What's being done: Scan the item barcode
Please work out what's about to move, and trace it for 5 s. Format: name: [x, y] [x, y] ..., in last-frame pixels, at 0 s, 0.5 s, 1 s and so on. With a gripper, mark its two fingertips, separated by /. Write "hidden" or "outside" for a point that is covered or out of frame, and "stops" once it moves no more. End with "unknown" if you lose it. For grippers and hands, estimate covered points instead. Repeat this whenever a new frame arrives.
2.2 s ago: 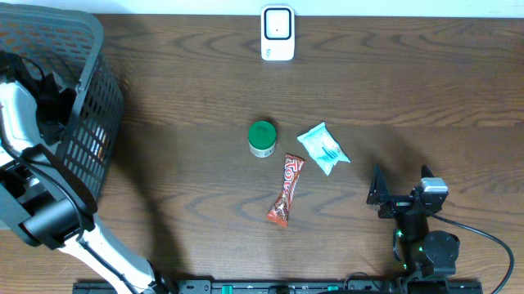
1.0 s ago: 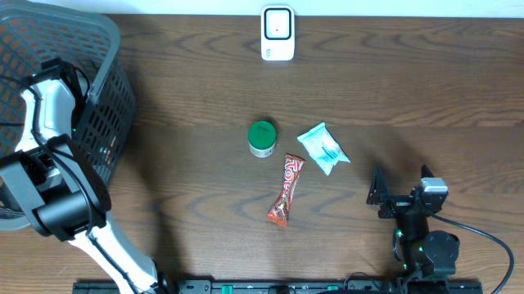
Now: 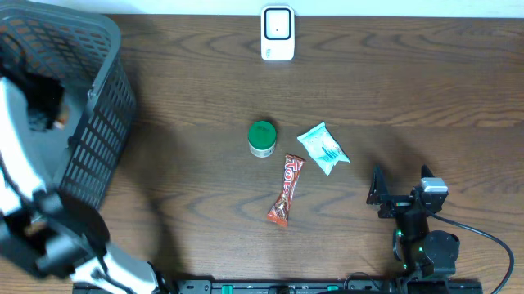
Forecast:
small orange packet: [56, 116] [188, 91] [304, 76] [346, 102] [345, 129] [345, 131] [345, 131] [345, 131] hidden hidden hidden
robot's left gripper: [51, 117]/[56, 100] [119, 65]/[131, 49] [296, 88]/[314, 85] [342, 102]/[358, 101] [330, 118]/[367, 117] [278, 26]/[328, 34] [88, 5]/[160, 4] [56, 29]/[128, 23] [15, 60]/[91, 46] outside/[55, 127] [18, 187]/[103, 188]
robot's right gripper: [377, 166]/[420, 166] [377, 166]/[420, 166] [377, 166]/[420, 166] [377, 166]/[420, 166] [377, 166]/[420, 166] [377, 166]/[420, 166] [375, 166]/[418, 165] [358, 182]/[393, 186] [288, 141]/[327, 137] [258, 128]/[296, 124] [249, 130]/[286, 127]

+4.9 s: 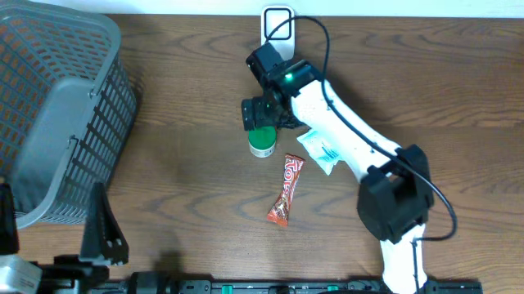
white jar with green lid: [262, 139] [263, 140] [265, 141] [276, 145] [277, 145] [271, 70] hidden hidden hidden hidden hidden
robot's left gripper: [11, 182]/[98, 181] [21, 221]/[107, 219] [9, 230]/[97, 224] [34, 225]/[114, 221] [70, 235]/[137, 233] [88, 253]/[148, 252] [92, 260]/[151, 260] stops
robot's right gripper: [249, 124]/[287, 122] [248, 141]/[282, 137] [253, 149]/[277, 146] [263, 151]/[288, 149] [260, 147]/[286, 149] [258, 63]/[282, 65] [259, 5]/[284, 7] [267, 0]/[290, 2] [291, 22]/[315, 21] [462, 49]/[492, 59] outside

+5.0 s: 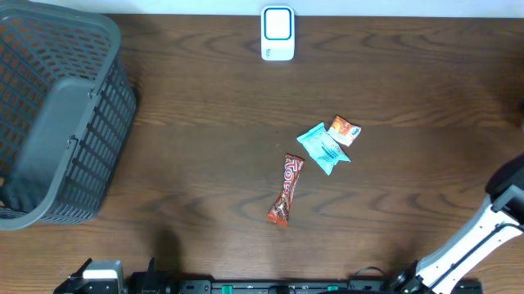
small orange packet: [345, 131] [345, 131] [345, 131] [345, 131] [345, 131] [345, 131] [345, 131] [345, 131] [351, 130] [356, 130] [360, 130]
light teal packet: [323, 148] [323, 148] [323, 148] [323, 148] [323, 148] [323, 148] [323, 148] [323, 148] hidden hidden [327, 164]
robot's right gripper: outside outside outside outside [347, 92]/[389, 103] [282, 155]/[320, 145] [293, 146]/[329, 136] [303, 157]/[335, 147] [311, 149]/[336, 143] [337, 159]/[345, 157] [313, 167]/[313, 167]

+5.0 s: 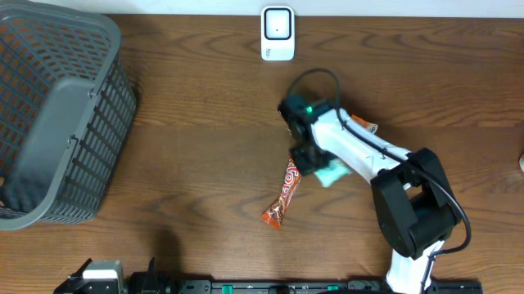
light teal packet: [327, 164] [323, 164] [319, 164] [320, 164] [319, 166] [291, 166] [298, 171] [303, 174] [301, 174] [300, 174] [297, 174]
robot's right gripper: [313, 167]/[313, 167] [285, 161]/[308, 152] [299, 173]/[332, 156] [308, 169]/[329, 157] [317, 168]/[317, 168] [292, 163]/[292, 163] [299, 148]/[303, 146] [284, 182]/[302, 169] [290, 184]/[308, 161] [300, 169]/[302, 167] [293, 183]/[295, 182]

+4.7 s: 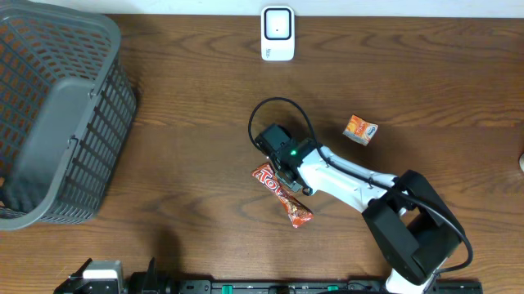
light teal packet: [300, 174] [295, 174] [305, 157] [298, 155] [297, 130] [299, 92] hidden [300, 28] [307, 27] [389, 53] [454, 86]
robot's right gripper: [301, 168]/[302, 167] [286, 175]/[288, 174] [293, 155]/[294, 155] [290, 161]/[290, 161] [283, 117]/[284, 115] [300, 67]/[302, 66] [301, 25]/[303, 24] [292, 25]/[293, 23] [301, 27]/[302, 25] [385, 41]/[387, 40] [488, 119]/[491, 119]

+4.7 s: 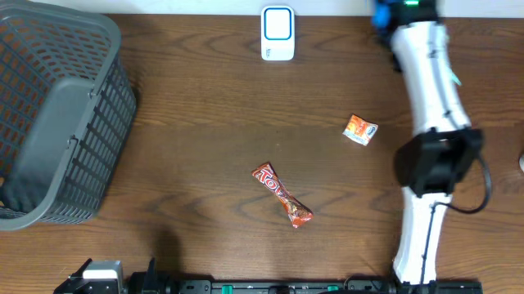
light teal packet: [438, 63] [464, 101] [490, 139] [500, 154] stops
robot's right gripper: [441, 65]/[443, 64] [494, 135]/[522, 141] [432, 98]/[474, 110] [350, 98]/[350, 98] [352, 111]/[352, 111] [358, 104]/[358, 104] [363, 116]/[363, 116] [350, 147]/[350, 147] [345, 145]/[345, 145] [351, 130]/[351, 130] [353, 137]/[353, 137]

